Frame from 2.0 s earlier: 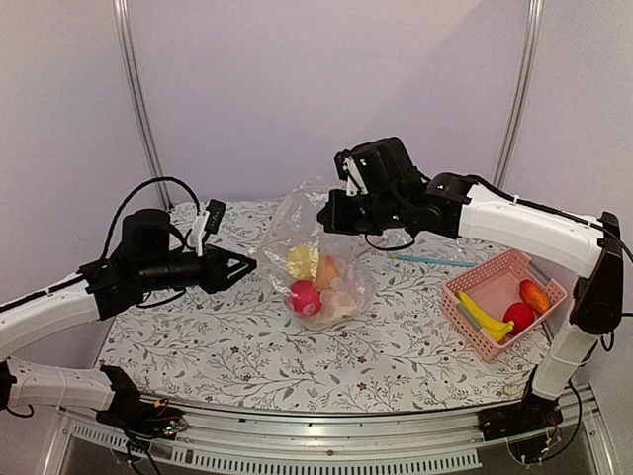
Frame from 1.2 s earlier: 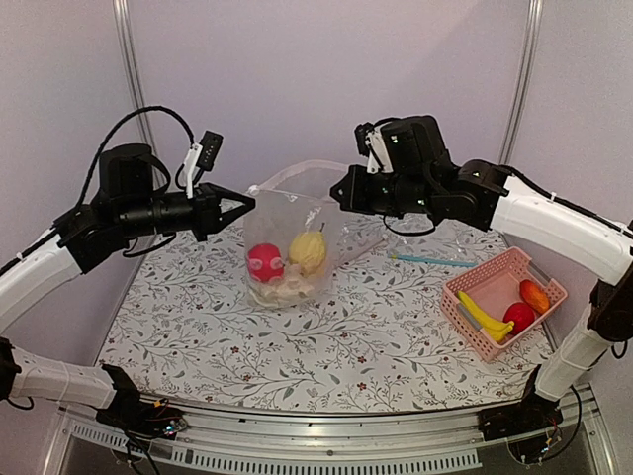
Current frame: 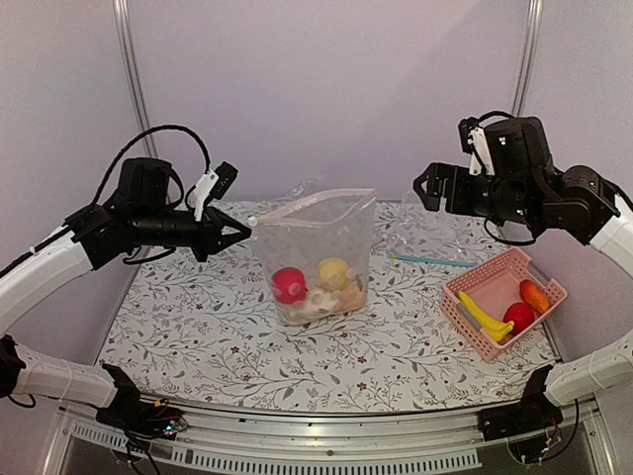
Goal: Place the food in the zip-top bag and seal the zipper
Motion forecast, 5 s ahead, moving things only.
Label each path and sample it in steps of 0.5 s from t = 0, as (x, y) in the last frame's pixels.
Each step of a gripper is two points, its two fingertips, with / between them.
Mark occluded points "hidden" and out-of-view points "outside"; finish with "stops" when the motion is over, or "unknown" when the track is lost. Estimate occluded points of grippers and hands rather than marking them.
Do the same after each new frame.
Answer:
red apple: (519, 318) (519, 318) (517, 317) (513, 315) (510, 307) (519, 276) (477, 232) (388, 198) (339, 198) (331, 210) (329, 218)
robot's right gripper: (415, 185)/(458, 192) (491, 263)/(529, 277) (501, 295)/(537, 309) (499, 302)/(531, 312) (498, 308)/(524, 316) (505, 289)/(530, 298) (486, 226)/(510, 236) (369, 184)/(393, 183) (325, 204)/(350, 198) (323, 222)/(350, 213) (314, 216)/(341, 205)

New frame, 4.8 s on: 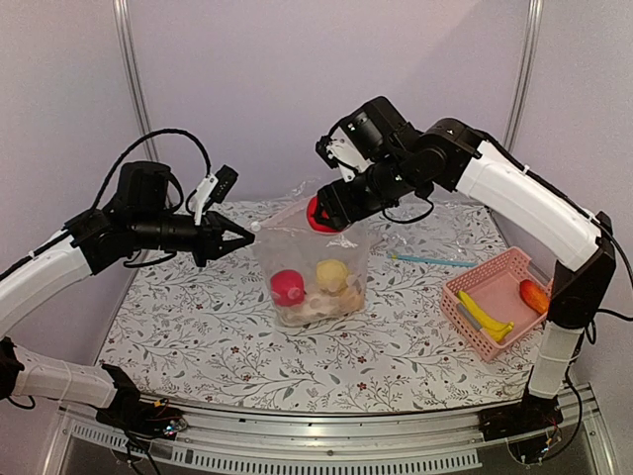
red apple: (327, 214) (331, 227) (332, 238) (323, 238) (321, 233) (315, 255) (316, 278) (316, 285) (315, 285) (320, 286) (320, 290)
robot's right gripper: (318, 219)/(345, 208) (319, 229)/(345, 217) (323, 242)/(350, 229) (309, 243)/(347, 225) (313, 235)/(355, 216) (337, 210)/(381, 192) (360, 211)/(397, 197) (360, 212)/(382, 204) (359, 202)/(360, 202) (359, 196)/(370, 193) (402, 195)/(442, 189)

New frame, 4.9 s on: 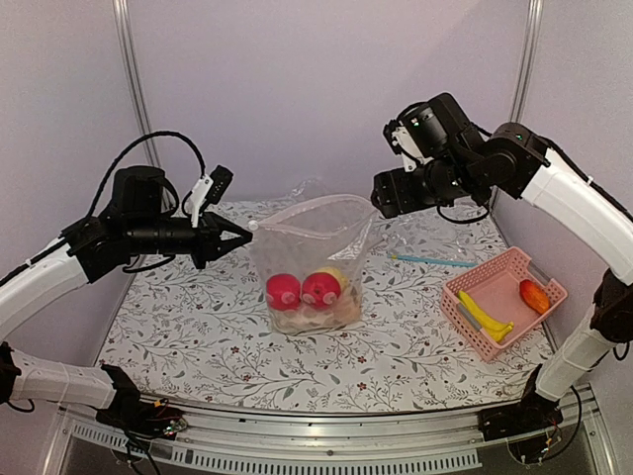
red-orange mango: (534, 296) (534, 296) (534, 296) (534, 296) (534, 296) (527, 294) (523, 292) (522, 290) (523, 277) (519, 258) (440, 209)
robot's right gripper: (375, 200)/(410, 192) (481, 226)/(523, 232) (507, 277)/(542, 280) (508, 289)/(540, 285) (521, 293)/(546, 290) (511, 287)/(531, 288) (513, 292)/(536, 291) (513, 291)/(533, 290) (514, 289)/(532, 289) (512, 255)/(531, 258) (431, 213)/(449, 212)

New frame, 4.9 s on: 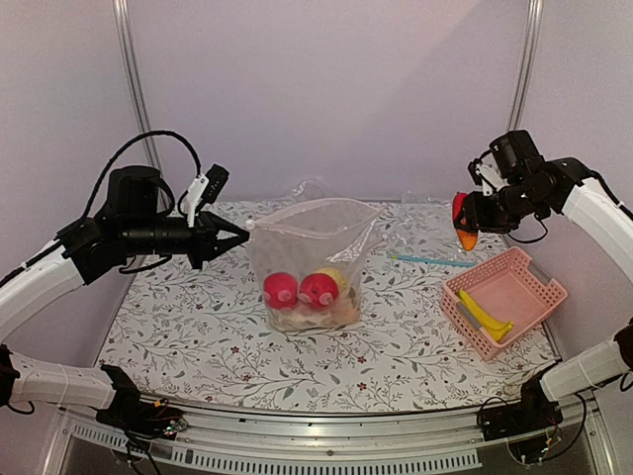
red-orange mango: (465, 221) (372, 177) (323, 192) (328, 215) (336, 228) (318, 263) stops
robot's right gripper: (457, 225)/(475, 226) (366, 187)/(382, 178) (319, 207)/(331, 189) (325, 232)/(334, 214) (340, 243)/(352, 218) (339, 245)/(356, 215) (357, 192)/(387, 178) (364, 205)/(385, 197) (359, 215)/(379, 207) (370, 208)/(401, 198) (476, 254)/(511, 259)

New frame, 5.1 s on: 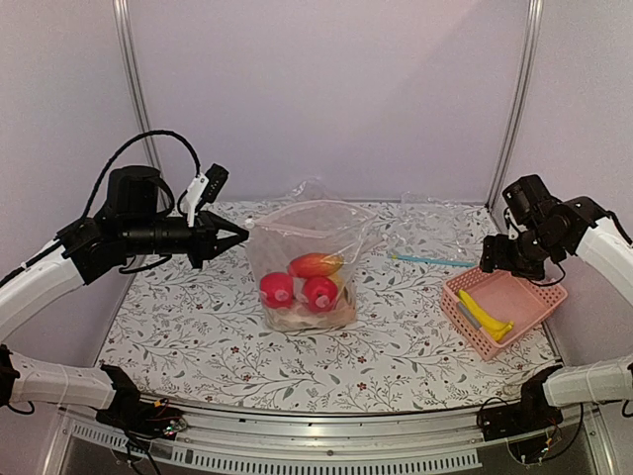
yellow banana bunch: (484, 317) (484, 317) (483, 316) (481, 308) (481, 308) (481, 308) (482, 307) (488, 299) (481, 220) (422, 205) (362, 195)
robot's right gripper: (481, 265)/(516, 271) (469, 297)/(503, 306) (461, 310)/(495, 314) (478, 291)/(510, 295) (476, 280)/(511, 291) (467, 304)/(501, 313) (467, 307)/(495, 312) (476, 294)/(502, 299) (464, 207)/(491, 214) (332, 182)/(357, 177) (296, 178)/(323, 170)

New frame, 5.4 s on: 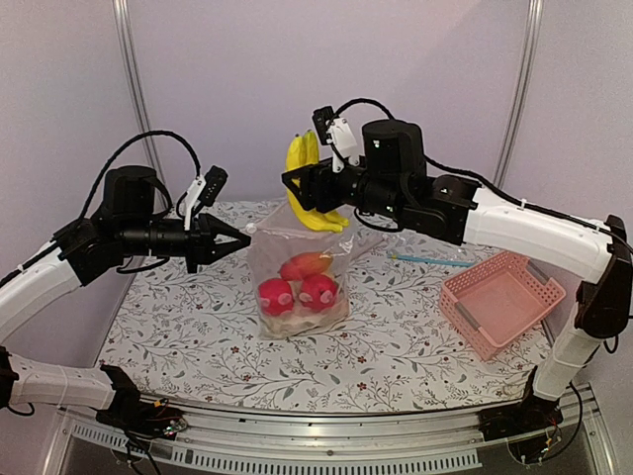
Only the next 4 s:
clear zip-top bag: (302, 269) (297, 269) (297, 270) (298, 271) (303, 275) (304, 281) (304, 284) (308, 283) (310, 282)
red apple: (318, 292) (318, 288) (316, 292) (314, 301) (315, 309) (315, 315) stops
red-orange mango: (306, 266) (300, 264) (301, 266) (308, 272) (315, 278) (316, 284) stops
yellow banana bunch: (311, 186) (308, 181) (308, 191) (311, 211) (316, 231) (318, 244) (311, 247) (320, 255) (319, 259)
yellow pear: (318, 282) hidden hidden (319, 294) (322, 297) (323, 302) stops
robot's right gripper: (285, 177)/(314, 168) (281, 175)/(313, 170) (281, 176)/(313, 174) (288, 212)/(315, 202) (290, 238)/(311, 216) (297, 256)/(314, 231) (304, 264)/(326, 231) (329, 222)/(362, 193) (370, 221)/(400, 210)

